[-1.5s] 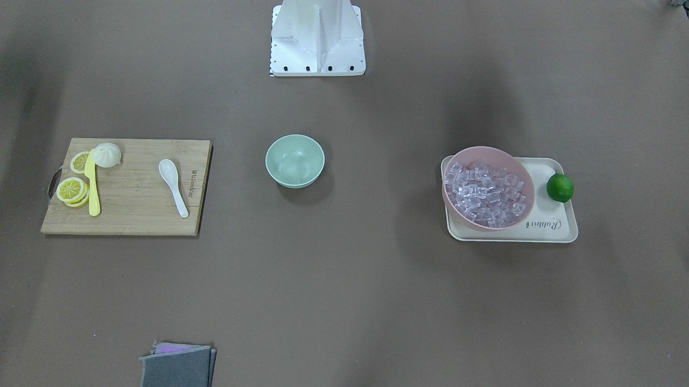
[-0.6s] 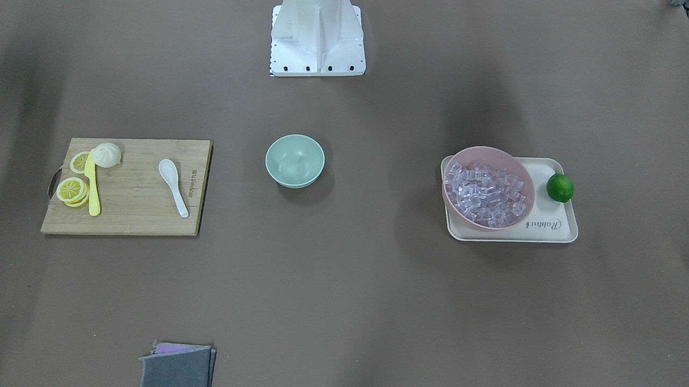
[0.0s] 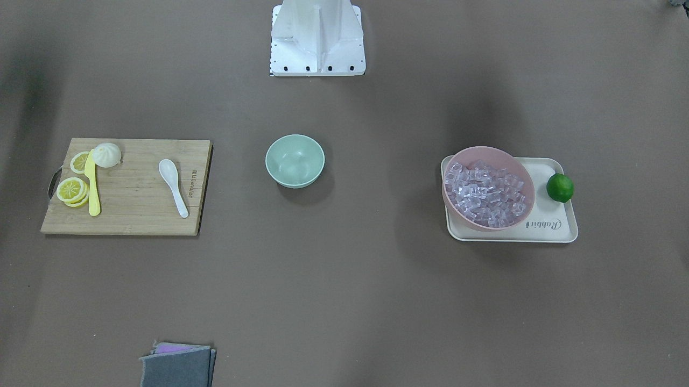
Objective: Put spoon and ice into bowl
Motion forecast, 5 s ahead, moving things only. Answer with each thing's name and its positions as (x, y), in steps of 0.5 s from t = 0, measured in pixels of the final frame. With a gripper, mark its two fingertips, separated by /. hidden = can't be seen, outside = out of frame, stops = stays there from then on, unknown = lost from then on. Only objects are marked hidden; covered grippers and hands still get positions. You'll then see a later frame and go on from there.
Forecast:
robot's left gripper: outside outside outside (641, 181)/(597, 161) (548, 187)/(508, 171) (500, 187)/(465, 176) (482, 190)/(454, 182) (480, 193)/(459, 187) (477, 194)/(458, 189) stops
robot's right gripper: outside outside outside (6, 157)/outside (87, 165)/(36, 175) (123, 168)/(75, 174) stops

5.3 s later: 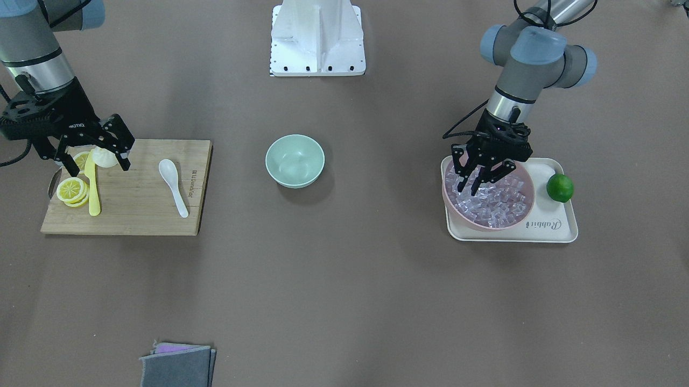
clear ice cube: (466, 191) (461, 185) (441, 178) (388, 169) (328, 152) (317, 151) (305, 160) (293, 172) (298, 172) (303, 172) (304, 172)
robot's left gripper: (472, 195)/(459, 191) (469, 191)/(459, 188) (456, 181)/(445, 177) (390, 171)/(380, 167) (331, 154)/(322, 151) (321, 153)/(312, 150) (317, 156)/(307, 152) (318, 152)/(295, 143) (339, 139)/(302, 123) (464, 156)/(421, 145) (677, 167)/(623, 153)
robot's right gripper: (126, 169)/(78, 174) (126, 169)/(78, 175) (126, 169)/(78, 174) (128, 169)/(81, 174) (132, 168)/(85, 174) (135, 168)/(88, 174) (137, 168)/(90, 173) (139, 168)/(93, 173) (150, 167)/(104, 173) (163, 166)/(117, 173) (174, 167)/(128, 174)

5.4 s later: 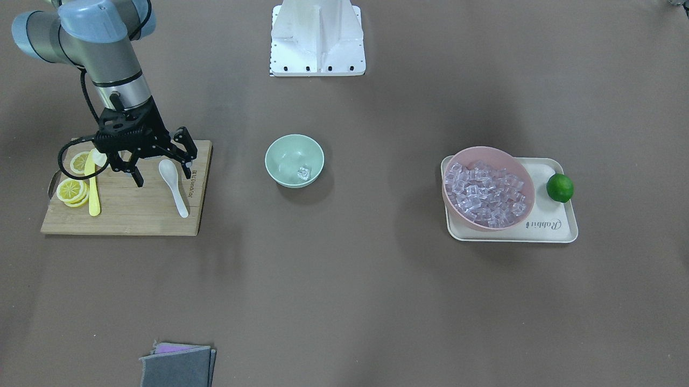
white spoon: (172, 185) (172, 185) (172, 185) (172, 185) (172, 185) (172, 185) (177, 184) (205, 170) (242, 166) (279, 163) (284, 169)
robot's right gripper: (187, 178)/(143, 185) (188, 181)/(145, 194) (190, 187)/(151, 201) (190, 196)/(158, 206) (191, 196)/(165, 204) (187, 197)/(168, 204) (186, 199)/(179, 201) (208, 185)/(201, 184) (248, 168)/(241, 165) (275, 171)/(270, 168) (279, 181)/(274, 178)

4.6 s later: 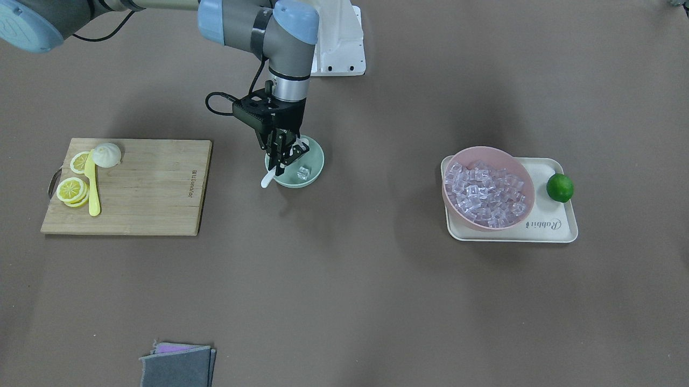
robot's right gripper: (277, 174)/(272, 171) (278, 182)/(272, 178) (281, 184)/(259, 171) (274, 182)/(234, 169) (190, 191)/(141, 187) (49, 183)/outside outside outside outside outside outside

